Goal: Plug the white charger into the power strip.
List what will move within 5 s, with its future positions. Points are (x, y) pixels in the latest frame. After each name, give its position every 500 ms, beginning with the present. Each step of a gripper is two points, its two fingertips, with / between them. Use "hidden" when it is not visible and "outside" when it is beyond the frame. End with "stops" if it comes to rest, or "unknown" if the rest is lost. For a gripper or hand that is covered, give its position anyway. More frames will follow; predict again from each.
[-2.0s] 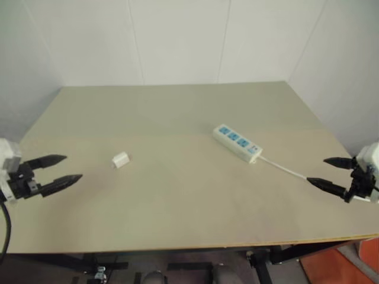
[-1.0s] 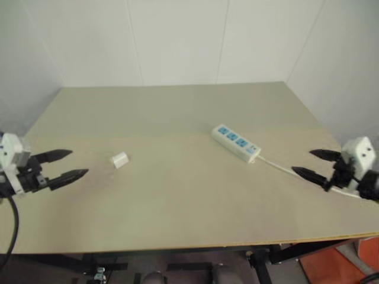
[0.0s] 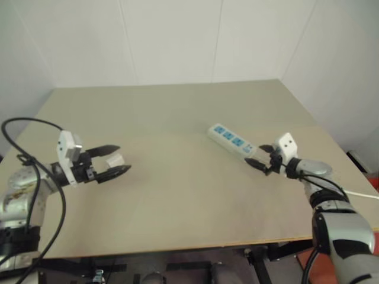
white power strip with blue sockets: (237, 143) (233, 144) (230, 145) (203, 157) (193, 176) (195, 176) (196, 176) (196, 176) (194, 178) (186, 184) (180, 185)
left gripper: (121, 147)/(131, 166) (123, 149)/(133, 168) (125, 152)/(135, 171) (129, 154)/(139, 173) (131, 154)/(142, 174) (131, 154)/(142, 173) (134, 155)/(144, 174) (134, 155)/(144, 174) (129, 150)/(140, 168) (110, 132)/(125, 146) (105, 141)/(121, 153)
right gripper: (258, 147)/(244, 159) (253, 146)/(239, 158) (248, 146)/(235, 157) (222, 154)/(213, 170) (213, 169)/(206, 189) (216, 163)/(211, 183) (216, 167)/(210, 187) (215, 169)/(208, 189) (214, 171)/(208, 189) (207, 174)/(202, 194) (202, 176)/(196, 196)

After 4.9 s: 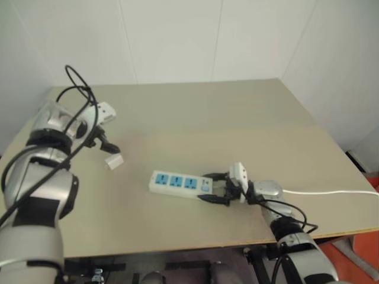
white charger: (117, 161) (117, 161) (117, 161) (116, 161) (135, 130) (159, 129) (168, 159) (172, 181) (171, 187) (170, 188) (172, 190)
white power strip with blue sockets: (181, 185) (179, 184) (179, 183) (179, 183) (180, 183) (179, 185) (172, 198) (164, 208) (164, 202) stops
left gripper: (104, 140)/(120, 151) (107, 147)/(126, 159) (107, 151)/(127, 163) (111, 155)/(127, 164) (138, 121)/(146, 128) (164, 117)/(168, 122) (175, 148)/(176, 154) (181, 170)/(181, 179) (181, 175)/(180, 185) (180, 177)/(180, 186) (181, 179)/(181, 187)
right gripper: (202, 176)/(197, 196) (200, 175)/(195, 195) (200, 175)/(194, 195) (200, 175)/(195, 195) (201, 175)/(196, 195) (199, 177)/(194, 197) (192, 186)/(190, 208) (184, 192)/(184, 216) (183, 187)/(183, 210) stops

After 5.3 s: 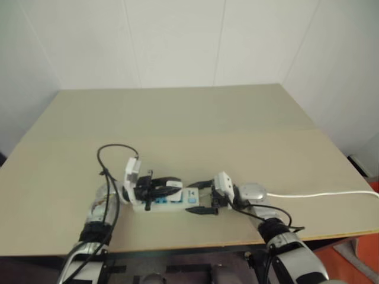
white charger: (174, 191) (175, 191) (176, 191) (178, 193) (179, 194) (176, 195) (174, 196) (174, 197) (174, 198) (176, 198) (179, 199)
left gripper: (181, 180)/(182, 188) (183, 180)/(183, 188) (183, 180)/(184, 188) (186, 183)/(186, 192) (187, 184)/(187, 193) (184, 186)/(185, 195) (182, 188)/(182, 197) (178, 187)/(178, 202) (163, 181)/(161, 206) (133, 164)/(134, 188) (110, 156)/(115, 178)
right gripper: (185, 186)/(185, 209) (186, 187)/(185, 209) (186, 187)/(185, 209) (187, 187)/(185, 210) (187, 188)/(185, 210) (186, 188)/(184, 210) (185, 188)/(183, 210) (185, 188)/(182, 210) (184, 188)/(182, 211) (186, 188)/(185, 213) (204, 184)/(205, 211)

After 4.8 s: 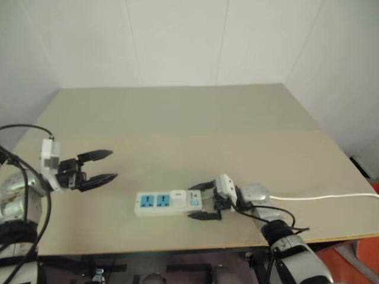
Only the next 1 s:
left gripper: (113, 152)/(118, 175) (105, 162)/(111, 184) (89, 166)/(95, 189)
right gripper: (188, 189)/(187, 215) (228, 176)/(233, 205) (262, 180)/(266, 209)

